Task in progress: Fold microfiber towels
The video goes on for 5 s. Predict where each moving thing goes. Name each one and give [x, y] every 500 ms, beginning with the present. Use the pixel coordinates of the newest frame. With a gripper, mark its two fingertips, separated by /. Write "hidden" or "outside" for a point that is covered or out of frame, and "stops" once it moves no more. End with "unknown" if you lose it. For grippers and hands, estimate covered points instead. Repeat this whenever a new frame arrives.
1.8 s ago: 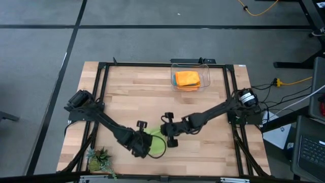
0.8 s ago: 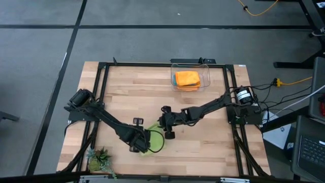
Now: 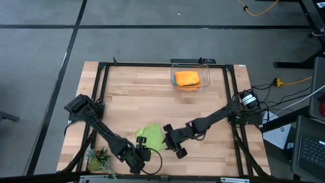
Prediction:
green microfiber towel: [151, 139] [151, 139] [151, 139] [151, 139] [150, 139] [152, 141] [156, 146] [161, 154] [160, 144] [166, 161] [162, 153]
robot's left gripper: [148, 154]/[148, 159] [148, 150]/[147, 158] [148, 149]/[147, 158] [148, 149]/[147, 158] [147, 149]/[146, 157] [145, 150]/[145, 151] [149, 161]/[149, 161] [151, 165]/[151, 165] [150, 153]/[150, 153] [152, 171]/[152, 171] [150, 153]/[150, 153]
robot's right gripper: [165, 149]/[162, 143] [164, 152]/[161, 145] [163, 151]/[161, 145] [163, 150]/[160, 144] [163, 150]/[160, 144] [162, 147]/[161, 147] [167, 155]/[167, 155] [170, 162]/[170, 161] [168, 150]/[168, 150] [173, 163]/[173, 163] [166, 144]/[166, 144]

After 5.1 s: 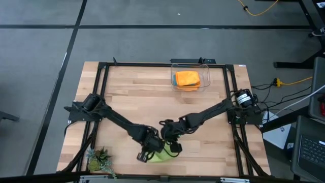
green microfiber towel: [161, 151] [159, 139] [159, 132] [160, 146] [161, 147] [161, 148] [160, 150] [159, 146] [158, 143] [156, 139] [155, 133]
robot's left gripper: [150, 151]/[150, 151] [148, 134]/[148, 134] [148, 130]/[148, 130] [153, 160]/[153, 160] [155, 160]/[155, 160] [152, 163]/[152, 163] [152, 163]/[152, 163] [151, 162]/[151, 162] [147, 153]/[147, 153] [146, 147]/[146, 147] [146, 140]/[146, 140]
robot's right gripper: [165, 142]/[165, 142] [163, 126]/[163, 125] [161, 120]/[161, 120] [170, 156]/[170, 156] [168, 153]/[168, 152] [169, 158]/[169, 158] [168, 157]/[168, 157] [169, 155]/[168, 155] [168, 154]/[167, 154] [165, 150]/[165, 150] [164, 138]/[164, 138]

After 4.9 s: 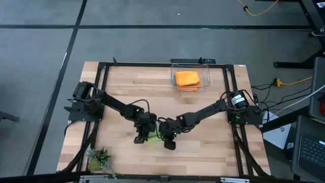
robot's left gripper: [146, 141]/[146, 141] [147, 138]/[147, 138] [148, 125]/[148, 125] [148, 120]/[149, 124] [153, 129]/[152, 134] [151, 135]/[151, 136] [150, 136]/[150, 137] [150, 138]/[150, 138] [150, 139]/[150, 139] [146, 135]/[146, 136] [155, 136]/[154, 137]
robot's right gripper: [164, 140]/[164, 140] [164, 135]/[164, 135] [163, 135]/[163, 134] [166, 141]/[166, 141] [167, 143]/[167, 143] [167, 143]/[167, 143] [164, 142]/[164, 142] [166, 131]/[166, 130] stops

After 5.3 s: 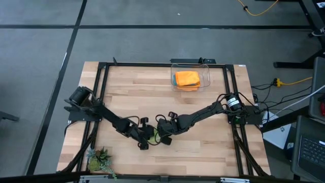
robot's left gripper: [154, 134]/[154, 135] [153, 135]/[153, 136] [153, 137]/[153, 138] [151, 133]/[151, 133] [151, 132]/[151, 133] [151, 129]/[151, 130] [151, 129]/[151, 130] [151, 128]/[151, 129] [150, 126]/[150, 127] [150, 132]/[150, 133] [150, 133]/[150, 133]
robot's right gripper: [165, 130]/[165, 129] [165, 130]/[166, 126] [166, 125]/[169, 119] [161, 142]/[161, 135] [160, 143]/[158, 136] [161, 147]/[160, 141] [160, 149]/[157, 143] [161, 145]/[158, 136] [159, 142]/[156, 134] [158, 137]/[156, 129] [159, 136]/[157, 127]

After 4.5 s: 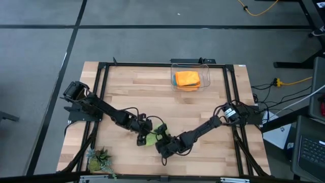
green microfiber towel: [155, 134] [155, 134] [155, 134] [155, 134] [155, 135] [154, 134] [159, 128] [174, 105] [187, 80] [188, 75] [187, 77]
robot's left gripper: [150, 132]/[150, 133] [150, 133]/[150, 133] [151, 134]/[151, 134] [150, 136]/[150, 137] [151, 134]/[151, 135] [151, 134]/[151, 135] [144, 126]/[144, 126] [141, 118]/[142, 118] stops
robot's right gripper: [158, 137]/[156, 129] [159, 136]/[157, 127] [159, 135]/[156, 127] [159, 135]/[155, 128] [159, 137]/[156, 131] [157, 137]/[156, 134] [159, 132]/[159, 131] [171, 107]/[171, 106] [193, 77]/[193, 77] [188, 74]/[189, 73] [186, 79]/[188, 74]

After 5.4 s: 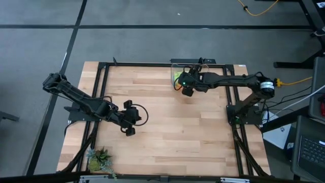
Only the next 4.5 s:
robot's left gripper: [142, 119]/[142, 119] [142, 119]/[142, 119] [142, 117]/[142, 118] [142, 117]/[142, 117] [142, 116]/[142, 117] [137, 102]/[137, 103] [129, 97]/[129, 97] [130, 101]/[130, 101] stops
robot's right gripper: [187, 80]/[189, 73] [186, 74]/[191, 71] [186, 77]/[192, 75] [182, 72]/[188, 69] [172, 80]/[175, 76] [180, 96]/[181, 91] [189, 102]/[189, 96] [193, 102]/[193, 96] [204, 98]/[204, 91] [202, 102]/[203, 96]

